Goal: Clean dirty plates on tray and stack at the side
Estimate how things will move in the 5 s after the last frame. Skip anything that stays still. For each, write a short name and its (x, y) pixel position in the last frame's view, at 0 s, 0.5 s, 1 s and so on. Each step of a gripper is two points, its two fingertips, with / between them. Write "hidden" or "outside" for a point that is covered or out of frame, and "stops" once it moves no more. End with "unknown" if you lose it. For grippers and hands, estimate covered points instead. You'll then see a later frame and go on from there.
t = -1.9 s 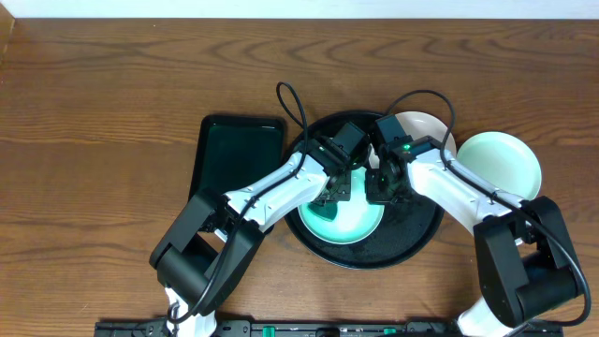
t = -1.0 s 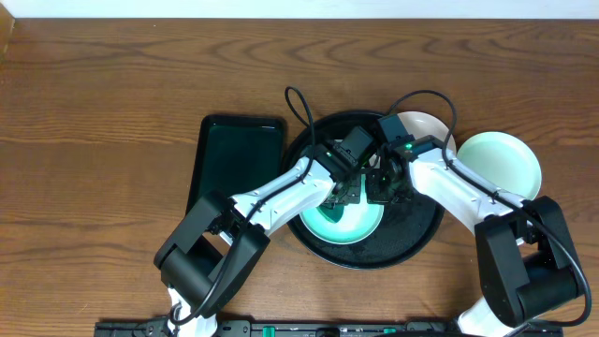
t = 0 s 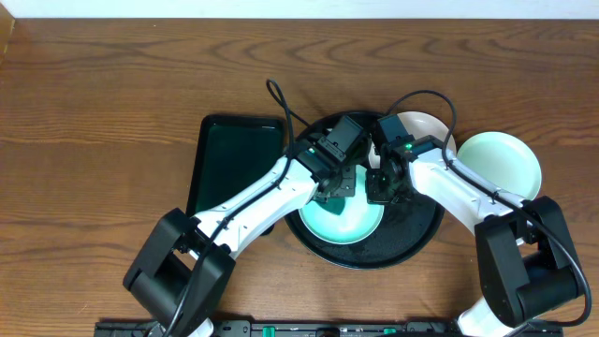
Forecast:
green sponge: (331, 203) (324, 205) (319, 211) (320, 211) (323, 210) (324, 209) (324, 208) (325, 207) (330, 210) (336, 214) (342, 218)
robot's left gripper: (335, 183)/(338, 183) (322, 187)/(325, 187) (321, 191)/(323, 191) (321, 191)/(323, 191) (326, 192)/(328, 192) (339, 194)/(341, 194) (352, 193)/(354, 193) (328, 187)/(330, 187) (322, 196)/(324, 196) (330, 198)/(332, 198) (347, 203)/(349, 203)

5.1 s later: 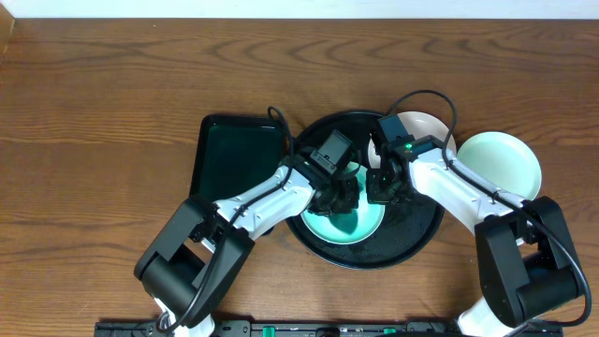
green sponge: (343, 219) (349, 222) (339, 216) (329, 217) (345, 219) (340, 214) (323, 210) (321, 214) (336, 212) (333, 210) (318, 212)
robot's left gripper: (351, 206)/(354, 206) (355, 206)/(357, 206) (327, 198)/(332, 198) (322, 199)/(326, 200) (352, 201)/(356, 201) (342, 193)/(346, 193) (312, 193)/(317, 193) (318, 199)/(323, 199) (346, 196)/(351, 195) (316, 191)/(321, 191) (312, 197)/(317, 197)

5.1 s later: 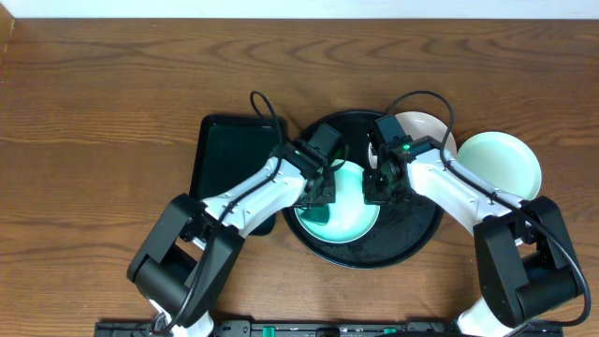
green sponge: (316, 213) (348, 218) (335, 216) (322, 214) (325, 213) (291, 187) (217, 187) (203, 183) (203, 185) stops
robot's left gripper: (316, 197)/(321, 197) (352, 198)/(356, 198) (318, 196)/(322, 196) (318, 197)/(323, 197) (325, 194)/(328, 194) (286, 165)/(288, 164) (207, 169)/(209, 168) (192, 165)/(195, 164) (194, 170)/(196, 169) stops
robot's right gripper: (377, 197)/(377, 197) (378, 197)/(378, 197) (375, 198)/(375, 198) (375, 198)/(375, 198) (373, 197)/(380, 197) (370, 197)/(384, 197) (373, 195)/(379, 195) (375, 197)/(375, 197) (374, 198)/(376, 198) (373, 196)/(373, 196) (360, 194)/(382, 195)

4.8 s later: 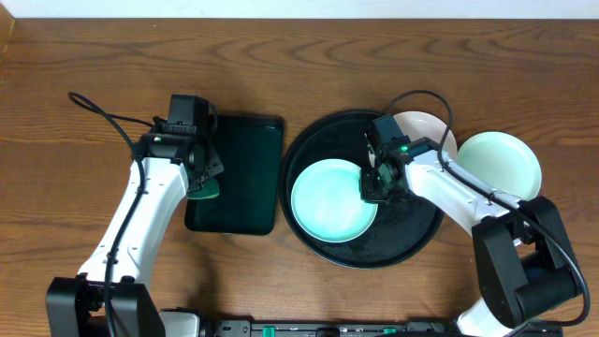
mint green plate: (334, 200) (334, 200) (331, 200) (327, 192) (328, 170) (301, 137) (263, 130) (251, 124) (241, 106) (240, 90) (235, 92)
robot's right gripper: (368, 194)/(376, 195) (363, 195)/(377, 196) (370, 199)/(370, 199) (368, 189)/(368, 189) (370, 171)/(370, 171) (339, 142)/(339, 142) (306, 132)/(306, 132) (294, 118)/(294, 118) (284, 92)/(284, 92) (277, 76)/(277, 76) (266, 78)/(266, 78)

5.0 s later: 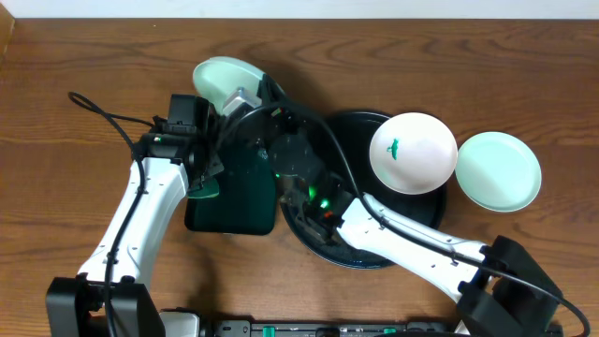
mint green plate: (235, 92) (236, 98) (242, 107) (246, 111) (264, 132) (277, 133) (335, 124) (462, 113) (521, 152) (513, 175) (506, 181)
robot's right gripper: (266, 78)/(266, 78) (263, 82)/(263, 82) (265, 89)/(265, 89) (271, 93)/(271, 93) (290, 113)/(290, 113) (304, 114)/(304, 114) (361, 95)/(361, 95) (522, 132)/(522, 132) (583, 185)/(583, 185) (556, 205)/(556, 205) (541, 214)/(541, 214)

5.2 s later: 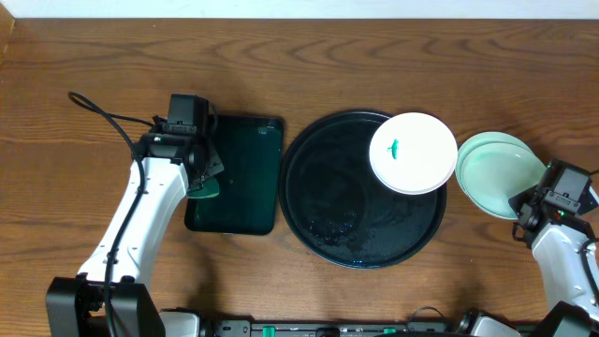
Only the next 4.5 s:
mint green plate: (504, 181) (503, 180) (503, 179) (502, 176) (501, 176) (501, 175) (497, 168) stops
robot's right gripper: (538, 212)/(540, 214) (536, 214)/(536, 214) (535, 210)/(536, 212) (526, 194)/(534, 206) (536, 210)/(536, 210) (530, 224)/(530, 224) (525, 207)/(526, 208) (504, 204)/(508, 207) (490, 146)/(507, 154) (455, 149)/(483, 157)

